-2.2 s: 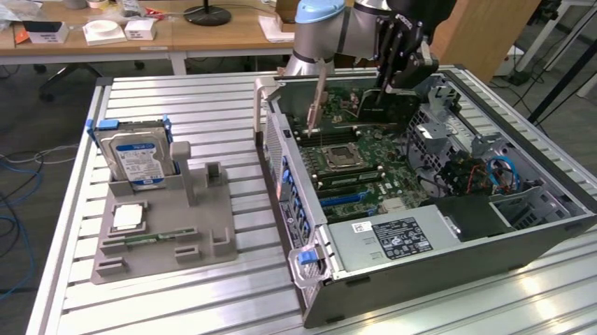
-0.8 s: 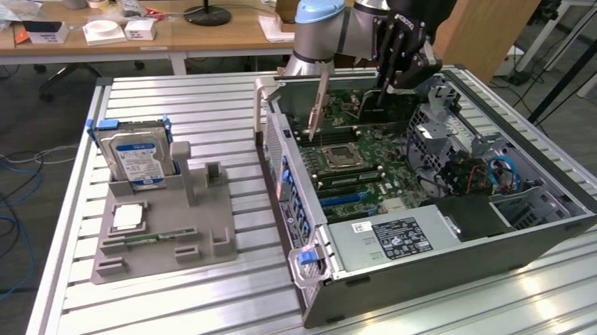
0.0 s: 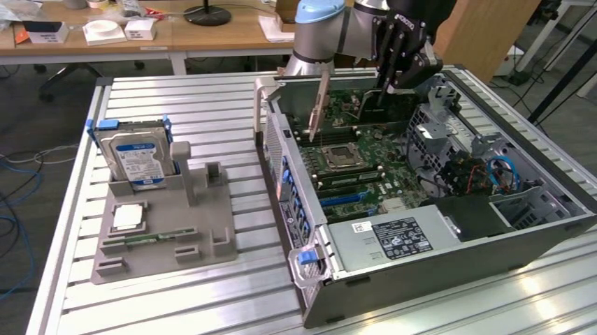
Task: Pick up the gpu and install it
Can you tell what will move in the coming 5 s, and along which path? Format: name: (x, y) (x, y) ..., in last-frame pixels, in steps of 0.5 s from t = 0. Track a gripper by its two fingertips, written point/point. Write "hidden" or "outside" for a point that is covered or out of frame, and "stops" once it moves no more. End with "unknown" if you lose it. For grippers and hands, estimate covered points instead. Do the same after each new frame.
graphics card: (367, 104) (367, 105) (367, 106) (367, 107) (366, 109) (366, 111) (366, 113) (366, 114) (366, 117) stops
gripper: (377, 97)/(382, 103) (377, 97)/(382, 103) (377, 97)/(382, 104) (377, 99)/(382, 105) (377, 101)/(382, 107) (377, 103)/(382, 110) (376, 105)/(381, 112) (376, 107)/(380, 114) (376, 109)/(380, 115) stops

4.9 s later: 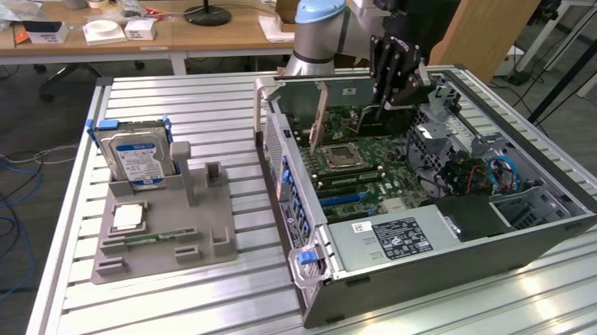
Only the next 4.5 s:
graphics card: (365, 120) (365, 122) (365, 125) (365, 127) (364, 131) (364, 134) (364, 137) (364, 140) (363, 143) (362, 148)
gripper: (376, 112)/(381, 119) (376, 115)/(381, 122) (376, 117)/(381, 124) (376, 120)/(381, 127) (376, 123)/(381, 130) (376, 126)/(380, 133) (376, 129)/(380, 136) (375, 133)/(380, 140) (375, 136)/(379, 143) (375, 139)/(379, 146)

